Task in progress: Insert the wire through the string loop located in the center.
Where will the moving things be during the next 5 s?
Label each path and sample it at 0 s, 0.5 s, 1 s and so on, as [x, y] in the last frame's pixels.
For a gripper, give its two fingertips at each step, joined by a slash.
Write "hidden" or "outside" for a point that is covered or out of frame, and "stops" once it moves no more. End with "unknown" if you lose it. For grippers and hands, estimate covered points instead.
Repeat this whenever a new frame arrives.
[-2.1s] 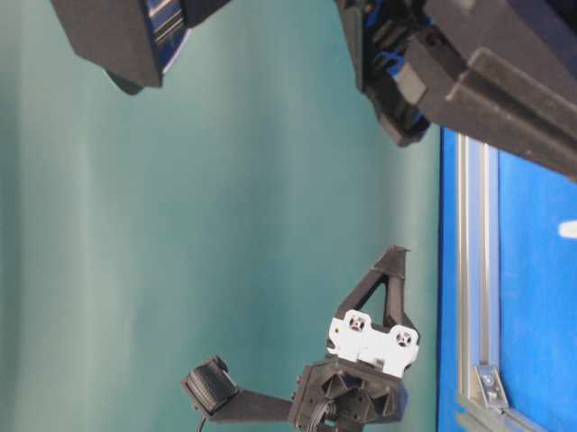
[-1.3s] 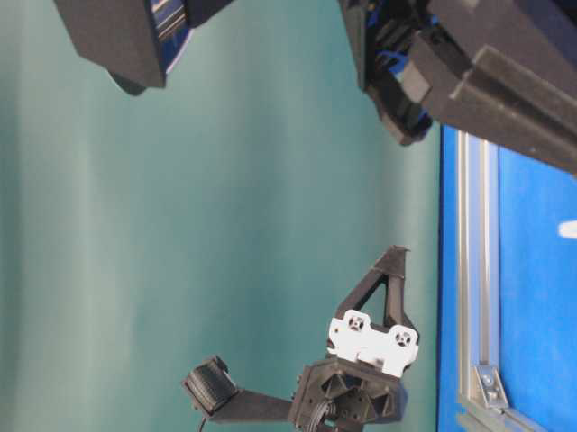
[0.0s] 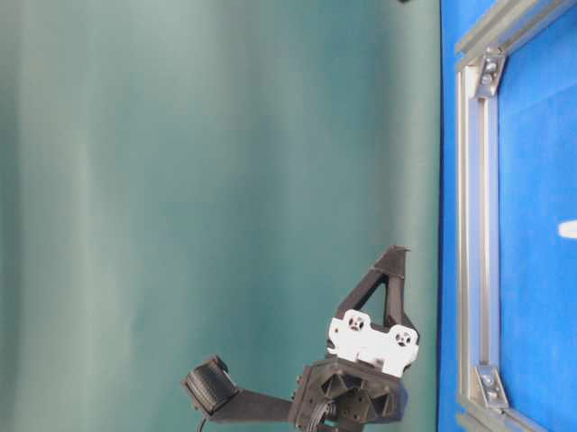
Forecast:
black USB cable: hidden hidden [567, 126] [565, 129] [564, 130] [563, 131] [568, 125] [575, 117] hidden hidden hidden
right gripper: outside outside [561, 74]/[570, 68] [558, 76]/[567, 70] [557, 78]/[566, 71] [556, 78]/[565, 71] [564, 81]/[570, 74] [575, 115]/[575, 109] [575, 185]/[575, 180] [575, 217]/[575, 212] [575, 228]/[575, 222]

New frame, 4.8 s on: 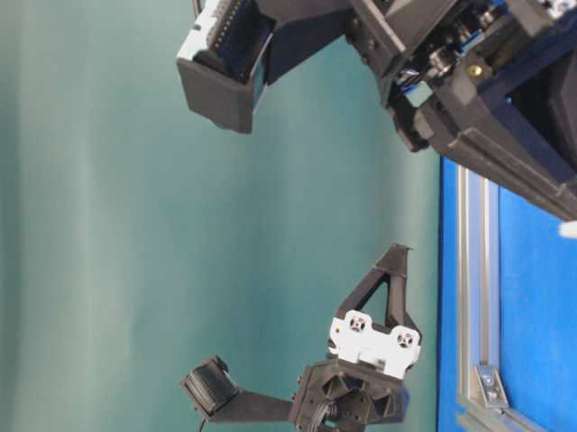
left gripper: [398, 246]/[403, 247] [400, 247]/[406, 248] [438, 264]/[446, 268] [495, 288]/[505, 292] [513, 294]/[530, 303] [512, 283]/[551, 306] [528, 278]/[571, 310] [575, 270]/[575, 304] [575, 267]/[575, 300] [575, 269]/[575, 297] [575, 272]/[575, 288]

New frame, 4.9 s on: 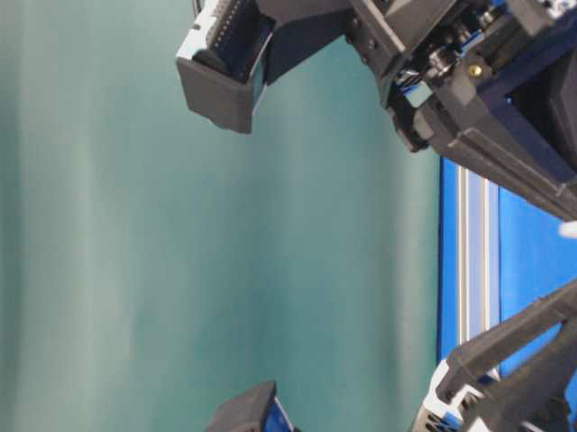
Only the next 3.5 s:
left gripper: [575, 272]/[575, 288] [575, 273]/[575, 286] [575, 274]/[575, 284] [575, 294]/[575, 303] outside outside outside outside
right gripper: [575, 228]/[575, 222] [575, 224]/[575, 207] [572, 220]/[575, 192] [568, 217]/[575, 186] [558, 212]/[575, 181] [550, 211]/[575, 181] [548, 213]/[575, 183] [530, 212]/[575, 182]

